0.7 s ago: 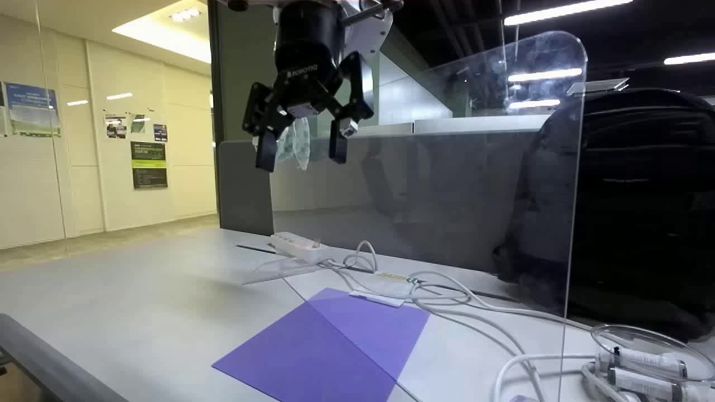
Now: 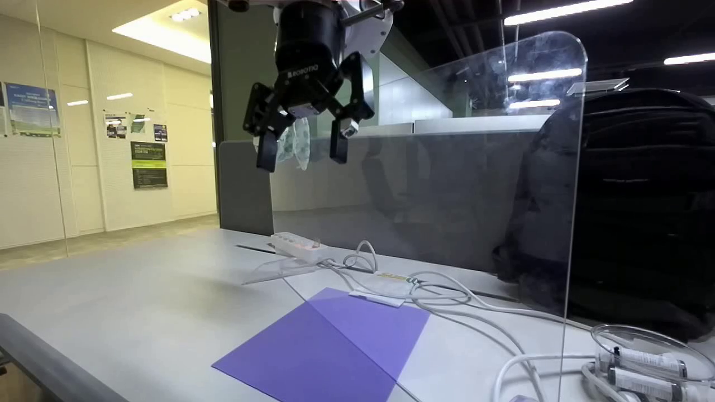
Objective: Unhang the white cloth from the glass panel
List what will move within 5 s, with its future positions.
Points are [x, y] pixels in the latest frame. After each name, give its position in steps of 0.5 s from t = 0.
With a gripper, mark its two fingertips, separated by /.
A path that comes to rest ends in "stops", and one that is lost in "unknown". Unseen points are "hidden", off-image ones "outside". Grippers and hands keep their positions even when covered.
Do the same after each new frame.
gripper: [336, 162]/[268, 171] [321, 166]/[260, 171] [293, 144]/[246, 153] [283, 114]/[242, 127] [279, 112]/[255, 119] [269, 119]/[267, 120] [260, 130]/[260, 130] [259, 135]/[245, 138] [274, 123]/[241, 131] [271, 122]/[252, 127] [270, 127]/[257, 130]

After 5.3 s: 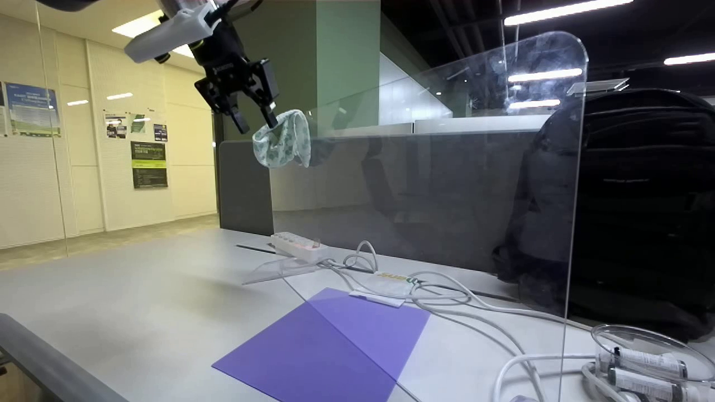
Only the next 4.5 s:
white cloth with green pattern: [283, 140] [283, 140] [283, 140] [283, 140] [280, 141] [269, 155] [243, 194] [208, 249] [225, 309] [222, 313]
gripper: [273, 126]/[247, 132] [275, 125]/[242, 133] [281, 122]/[243, 132] [287, 127]/[252, 134] [271, 136]/[255, 138] [246, 137]/[245, 137] [219, 158]/[218, 158] [211, 178]/[211, 178] [220, 193]/[203, 194] [240, 191]/[204, 196]

